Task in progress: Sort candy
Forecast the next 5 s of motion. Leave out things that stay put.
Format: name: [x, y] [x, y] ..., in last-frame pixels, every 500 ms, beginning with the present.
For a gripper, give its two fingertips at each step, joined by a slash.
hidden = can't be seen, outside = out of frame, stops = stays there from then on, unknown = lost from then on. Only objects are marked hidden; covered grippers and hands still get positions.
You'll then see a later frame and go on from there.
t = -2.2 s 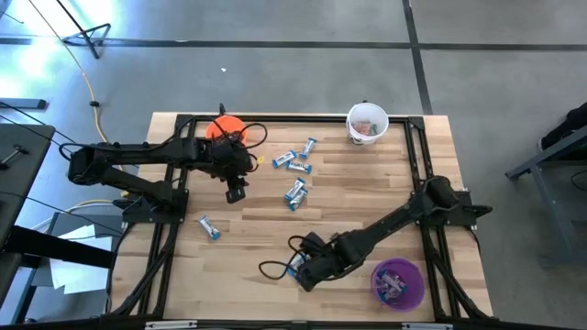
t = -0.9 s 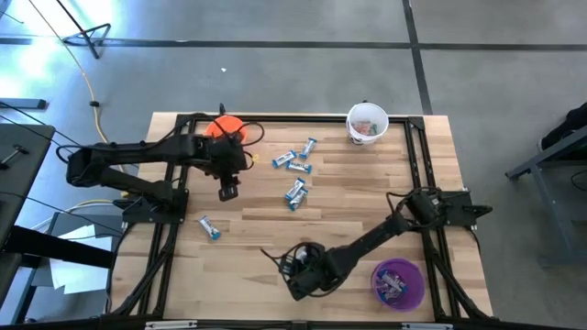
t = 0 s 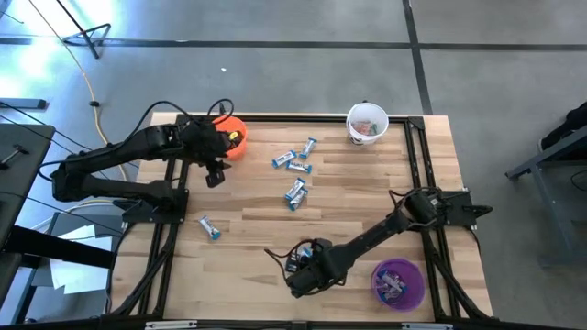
blue-and-white candy bar 1: hidden hidden hidden hidden hidden hidden [368, 286] [381, 279] [388, 279] [390, 280] hidden
robot's right gripper: [306, 269]/[314, 272] [303, 275]/[311, 277] [308, 278]/[309, 278] [304, 276]/[304, 276] [336, 286]/[336, 286] [350, 299]/[351, 299] [364, 297]/[364, 297] [386, 284]/[386, 284] [404, 289]/[404, 289] [408, 285]/[412, 284] [399, 296]/[410, 294]

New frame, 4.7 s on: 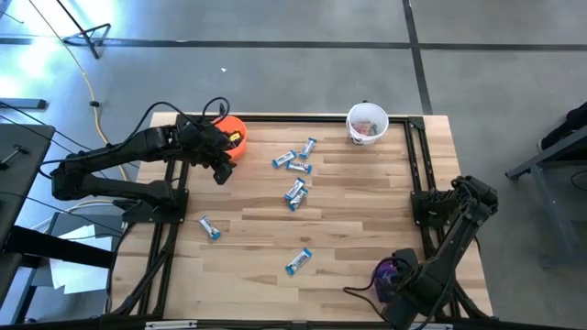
robot's left gripper: [231, 159]/[235, 165] [231, 159]/[235, 165] [229, 160]/[232, 167] [226, 162]/[228, 170] [221, 158]/[223, 166] [218, 150]/[220, 159] [218, 148]/[220, 157] stops
robot's right gripper: [406, 286]/[415, 284] [375, 299]/[384, 297] [316, 270]/[324, 269] [299, 264]/[307, 262] [293, 251]/[300, 254] [291, 264]/[298, 267] [300, 260]/[308, 263] [295, 260]/[303, 263] [299, 256]/[304, 258] [303, 260]/[303, 260] [304, 265]/[304, 265]

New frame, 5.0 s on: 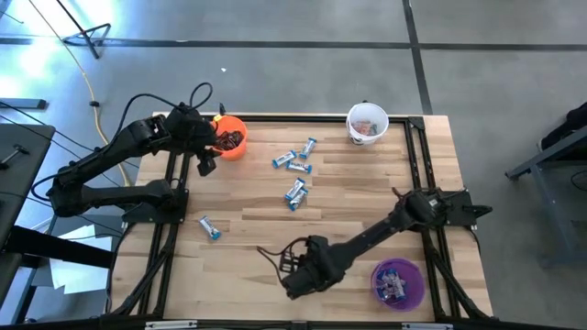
robot's right gripper: [304, 265]/[304, 265] [335, 275]/[336, 275] [362, 304]/[362, 304] [393, 290]/[393, 290] [409, 280]/[409, 280] [406, 283]/[412, 282] [397, 291]/[409, 289] [355, 237]/[366, 234] [327, 195]/[337, 191] [310, 186]/[319, 185] [308, 185]/[316, 184]

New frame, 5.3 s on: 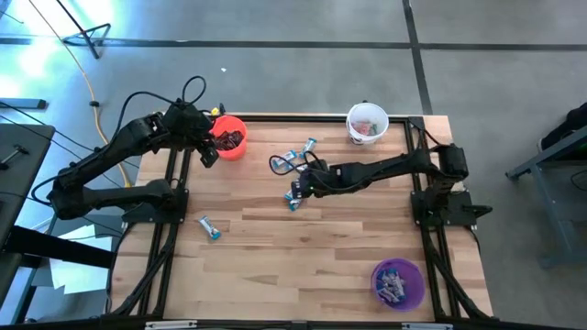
blue-and-white candy bar 3: [298, 199] [298, 199] [298, 199] [296, 200] [294, 204] [293, 209] [298, 215] [318, 239] [359, 278] [393, 289] [389, 286]
robot's right gripper: [300, 189]/[308, 188] [297, 194]/[305, 193] [294, 199]/[303, 198] [297, 200]/[305, 201] [301, 206]/[302, 206] [297, 212]/[297, 212] [295, 215]/[295, 215] [316, 230]/[316, 230] [357, 279]/[357, 279] [404, 281]/[404, 281] [409, 274]/[410, 274]

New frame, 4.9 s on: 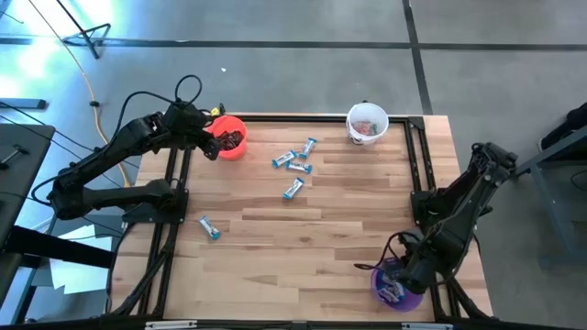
blue-and-white candy bar 4: [293, 188] [293, 188] [293, 188] [293, 188] [293, 188] [293, 188] [293, 188] [293, 188] [293, 188] [285, 189] [273, 196]
robot's right gripper: [411, 272]/[411, 272] [399, 280]/[409, 277] [344, 232]/[351, 230] [308, 193]/[314, 188] [291, 186]/[297, 189] [293, 187]/[299, 191] [294, 181]/[300, 185] [293, 185]/[299, 188] [294, 183]/[300, 187] [287, 187]/[289, 189] [273, 197]/[273, 197]

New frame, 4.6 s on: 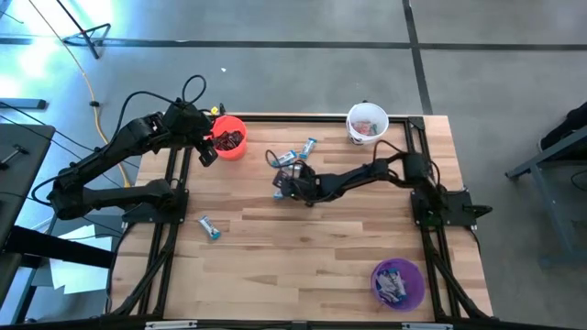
blue-and-white candy bar 4: [283, 189] [270, 198] hidden hidden hidden hidden hidden [389, 290] stops
robot's right gripper: [284, 191]/[285, 192] [269, 199]/[269, 199] [272, 209]/[272, 209] [321, 220]/[321, 220] [351, 262]/[351, 262] [396, 276]/[396, 276] [405, 287]/[416, 283] [359, 222]/[369, 219] [343, 171]/[351, 170] [304, 161]/[309, 158] [305, 163]/[307, 157]

